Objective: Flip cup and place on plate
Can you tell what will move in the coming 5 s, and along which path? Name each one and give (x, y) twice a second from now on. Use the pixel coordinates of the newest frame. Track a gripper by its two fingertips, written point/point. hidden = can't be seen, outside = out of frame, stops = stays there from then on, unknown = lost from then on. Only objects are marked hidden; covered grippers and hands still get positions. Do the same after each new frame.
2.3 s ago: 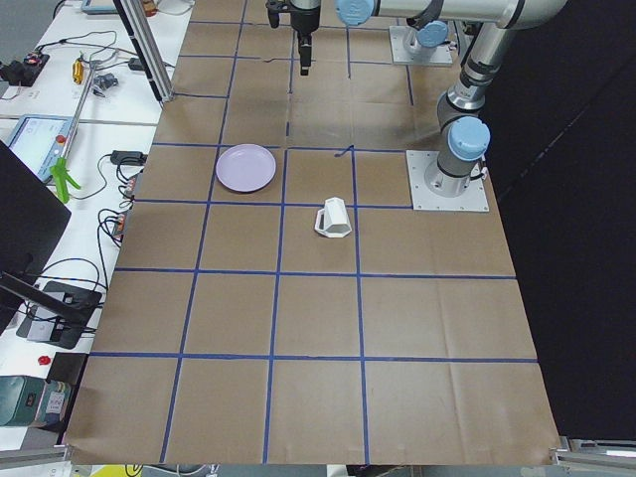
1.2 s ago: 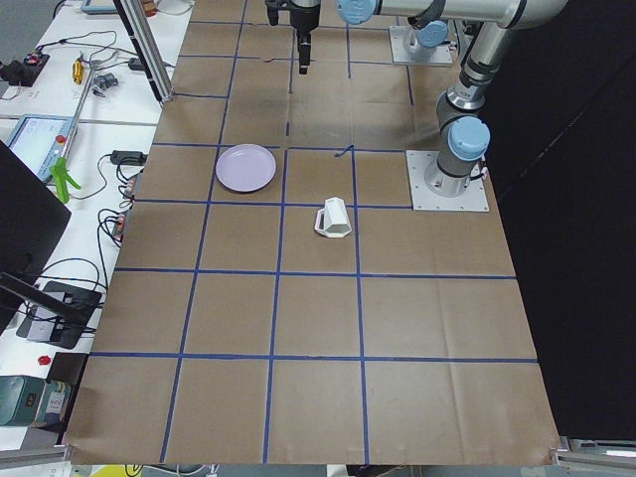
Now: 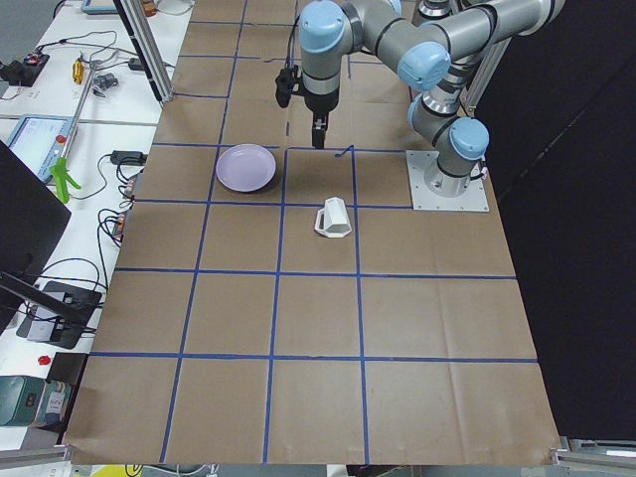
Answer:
robot's left gripper: (322, 154)/(326, 124) (329, 195)/(334, 161) (327, 226)/(333, 195) (325, 234)/(333, 209) (325, 234)/(332, 211) (329, 223)/(334, 202) (331, 220)/(335, 201) (332, 220)/(335, 201) (333, 218)/(336, 201) (334, 214)/(336, 202) (335, 208)/(335, 207)

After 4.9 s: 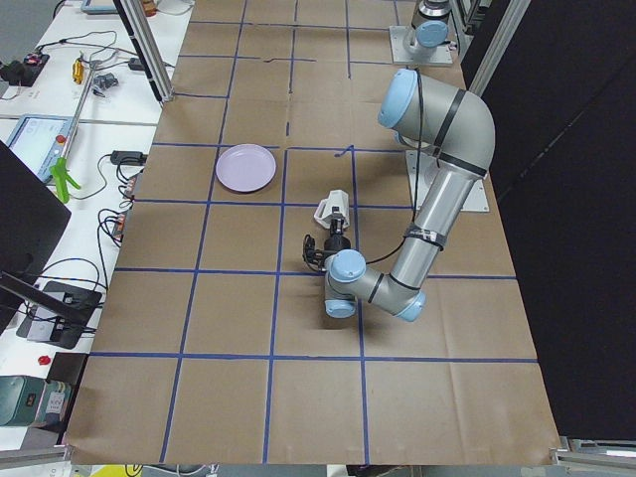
white faceted cup: (334, 210) (335, 202) (330, 191) (306, 166) (286, 153) (269, 152) (253, 151) (243, 150) (246, 151) stops
robot's left gripper: (335, 208)/(336, 207) (334, 207)/(334, 206) (337, 183)/(337, 182) (315, 153)/(315, 151) (276, 129)/(277, 128) (255, 122)/(255, 121) (248, 134)/(249, 134) (249, 142)/(250, 141) (242, 142)/(253, 131) (256, 120)/(271, 105) (282, 98)/(290, 80)

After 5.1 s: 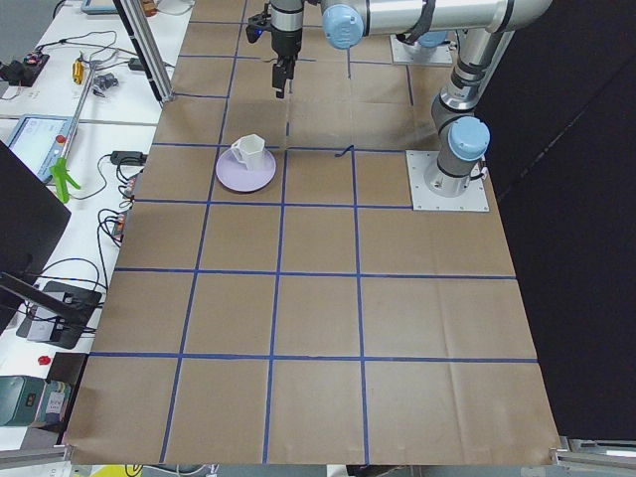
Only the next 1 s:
robot's left gripper: (287, 94)/(293, 76) (295, 76)/(296, 55) (290, 70)/(291, 51)

